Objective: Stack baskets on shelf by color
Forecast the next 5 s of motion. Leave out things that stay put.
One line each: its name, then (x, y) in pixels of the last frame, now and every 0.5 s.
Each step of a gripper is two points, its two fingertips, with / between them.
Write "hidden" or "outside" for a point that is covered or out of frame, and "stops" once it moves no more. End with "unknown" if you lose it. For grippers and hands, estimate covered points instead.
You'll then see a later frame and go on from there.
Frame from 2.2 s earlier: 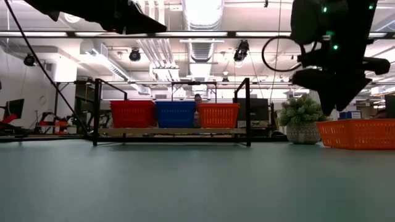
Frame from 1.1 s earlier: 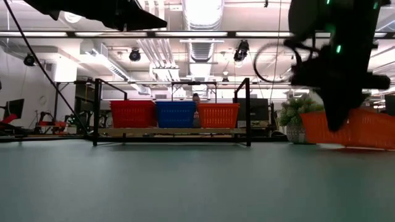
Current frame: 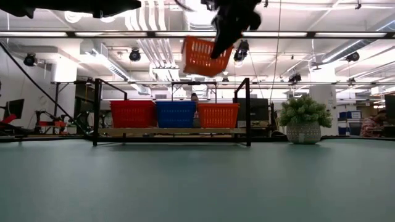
orange plastic basket: (207, 57) (214, 84) (217, 104) (218, 105) (221, 108) (221, 113) stops
robot's right gripper: (211, 59)/(211, 59) (217, 82)/(217, 82) (221, 104)/(221, 104) (223, 105)/(223, 105) (222, 90)/(222, 90) (215, 88)/(215, 88) (210, 105)/(210, 105) (213, 110)/(213, 110) (179, 92)/(179, 92) (176, 102)/(176, 102) (175, 103)/(175, 103)

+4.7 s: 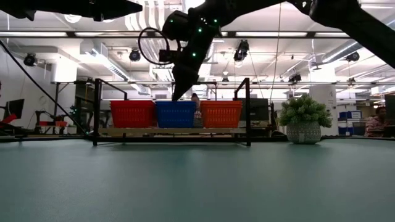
robot's left gripper: (142, 9)/(142, 9) (142, 7)/(142, 7) (122, 20)/(122, 20) (92, 17)/(92, 17) (88, 29)/(88, 29) (98, 47)/(98, 47) (100, 56)/(100, 56) (100, 63)/(100, 63) (101, 68)/(101, 68) stops
robot's right gripper: (175, 102)/(175, 102) (174, 103)/(174, 103) (181, 80)/(181, 80) (224, 56)/(224, 56) (274, 50)/(274, 50) (301, 40)/(301, 40) (314, 40)/(314, 40) (314, 44)/(314, 44) stops

